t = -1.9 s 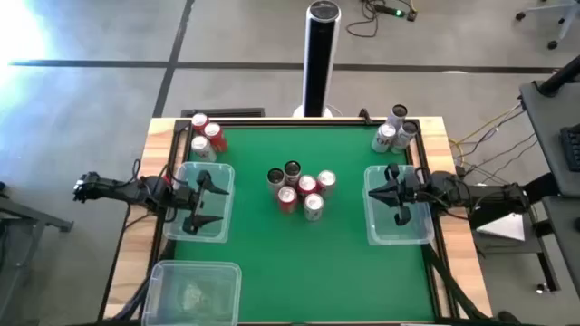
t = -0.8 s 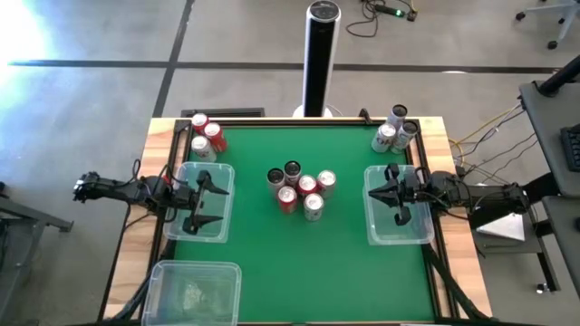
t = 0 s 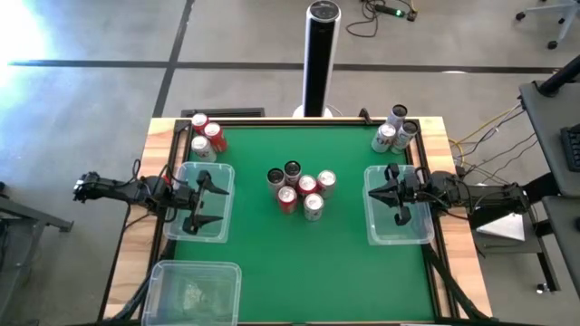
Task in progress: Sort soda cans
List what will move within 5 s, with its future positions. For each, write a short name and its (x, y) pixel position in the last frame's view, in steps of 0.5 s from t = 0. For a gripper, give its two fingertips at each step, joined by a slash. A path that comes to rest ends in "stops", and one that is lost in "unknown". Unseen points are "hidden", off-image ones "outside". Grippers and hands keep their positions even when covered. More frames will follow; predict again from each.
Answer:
clear plastic bin: (200, 202) (200, 202) (200, 202) (200, 202) (200, 202) (200, 202) (200, 202) (204, 193) (213, 172) (221, 151) (231, 143)
left gripper: (229, 193)/(224, 218) (229, 184)/(226, 208) (224, 174)/(219, 195) (213, 161)/(212, 171) (217, 155)/(221, 159) (230, 173)/(237, 175) (225, 196)/(235, 198) (227, 196)/(235, 197) (236, 179)/(242, 181) (245, 162)/(250, 164) (254, 149)/(259, 151)
right gripper: (368, 194)/(369, 191) (368, 194)/(369, 191) (368, 194)/(369, 191) (368, 190)/(369, 187) (371, 177)/(372, 174) (378, 160)/(381, 157) (383, 155)/(386, 152) (383, 153)/(386, 150) (380, 151)/(382, 148) (376, 149)/(378, 145) (373, 150)/(375, 146)

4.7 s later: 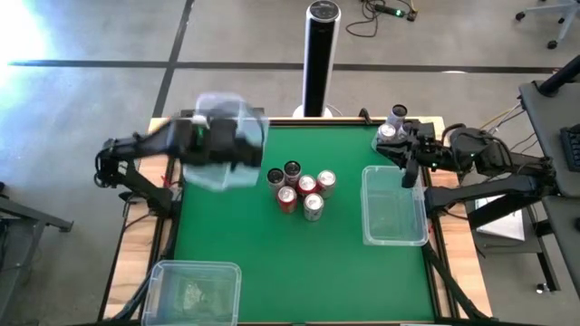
clear plastic bin: (225, 142) (235, 143) (245, 144) (251, 144) (251, 142) (252, 142) (255, 140) stops
left gripper: (248, 156)/(253, 158) (258, 145)/(263, 146) (269, 133)/(273, 135) (274, 127)/(279, 128) (274, 129)/(279, 130) (275, 130)/(285, 131) (275, 128)/(289, 131) (262, 140)/(280, 144) (237, 173)/(255, 174) (236, 189)/(253, 187) (237, 188)/(255, 188)
right gripper: (375, 148)/(377, 144) (371, 152)/(373, 148) (368, 156)/(369, 152) (364, 161)/(366, 156) (360, 166)/(362, 157) (354, 170)/(358, 159) (353, 183)/(356, 168) (356, 217)/(355, 198) (366, 233)/(366, 214) (383, 248)/(384, 232) (383, 248)/(385, 238)

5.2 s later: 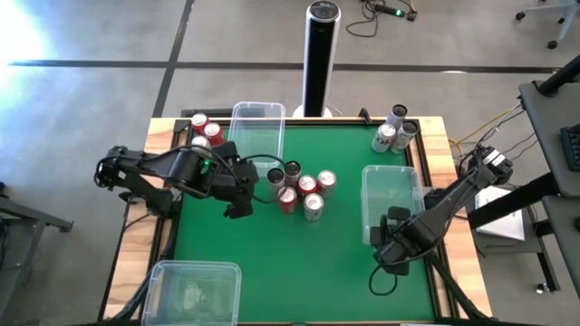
clear plastic bin: (394, 206) (364, 173) (342, 139) (330, 123) (320, 133) (318, 135) (316, 136) (314, 137) (312, 137) stops
left gripper: (234, 187)/(252, 187) (215, 176)/(233, 177) (208, 166)/(226, 167) (218, 158)/(237, 160) (226, 155)/(242, 156) (227, 153)/(237, 154) (226, 151)/(232, 152) (223, 154)/(229, 154) (221, 156)/(226, 156) stops
right gripper: (382, 246)/(383, 240) (354, 208)/(356, 203) (333, 170)/(335, 165) (322, 151)/(323, 146) (314, 158)/(315, 151) (326, 145)/(326, 136) (341, 127)/(342, 117) (338, 131)/(341, 123) (335, 135)/(340, 129) stops

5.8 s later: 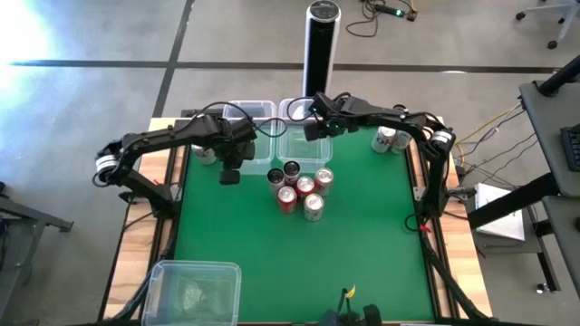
clear plastic bin: (193, 294) (193, 294) (193, 294) (193, 294) (193, 294) (193, 294) (197, 293) (208, 289) (219, 285) (242, 276) (275, 264)
left gripper: (219, 156)/(225, 156) (218, 156)/(224, 156) (218, 156)/(225, 156) (211, 161)/(226, 162) (197, 189)/(213, 191) (183, 218)/(200, 221) (182, 238)/(198, 240) (203, 245)/(213, 244) (223, 252)/(227, 248) (249, 248)/(251, 243) (278, 237)/(280, 232)
right gripper: (327, 132)/(333, 129) (327, 129)/(332, 127) (325, 129)/(331, 126) (325, 131)/(330, 127) (322, 142)/(326, 134) (319, 153)/(323, 141) (318, 175)/(321, 159) (319, 213)/(322, 194) (320, 250)/(322, 229) (318, 265)/(322, 243) (315, 264)/(320, 244)

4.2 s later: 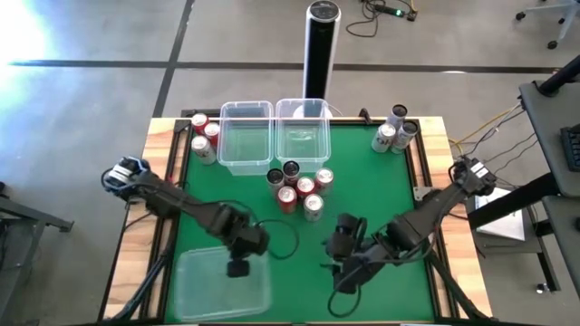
clear plastic bin: (223, 283) (255, 272) (275, 264) (280, 272) (279, 273) (320, 162) (344, 130) (360, 123) (376, 117) (394, 162) (382, 182)
left gripper: (231, 254)/(233, 250) (261, 244)/(262, 239) (269, 235)/(273, 221) (254, 213)/(261, 210) (235, 179)/(242, 196) (202, 139)/(210, 158) (195, 133)/(203, 151) (194, 135)/(202, 153) (193, 138)/(200, 154) (204, 135)/(212, 152) (214, 134)/(223, 150)
right gripper: (320, 265)/(323, 243) (317, 265)/(321, 243) (315, 267)/(321, 255) (314, 262)/(321, 260) (315, 246)/(320, 242) (366, 170)/(371, 167) (389, 137)/(393, 134) (401, 118)/(405, 115) (413, 100)/(418, 96) (407, 125)/(409, 119) (379, 148)/(380, 142)

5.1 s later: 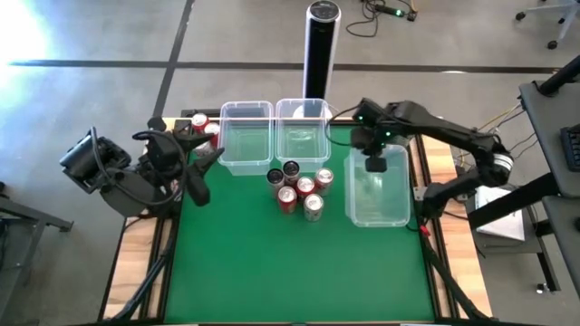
clear plastic bin: (378, 186) (369, 181) (369, 181) (368, 181) (368, 181) (367, 180) (365, 175) (361, 151) (357, 138) stops
left gripper: (216, 134)/(225, 149) (217, 137)/(225, 151) (234, 141)/(240, 159) (252, 145)/(255, 166) (269, 149)/(270, 174) (271, 155)/(274, 179) (265, 146)/(270, 171) (264, 139)/(273, 162) (263, 139)/(273, 160) (260, 140)/(270, 161) (256, 141)/(266, 162)
right gripper: (372, 152)/(373, 147) (361, 150)/(361, 144) (364, 174)/(365, 166) (368, 198)/(369, 187) (372, 222)/(372, 209) (375, 217)/(375, 209) (376, 210)/(376, 205) (370, 184)/(370, 178) (363, 167)/(363, 161) (360, 161)/(360, 156) (361, 162)/(361, 156)

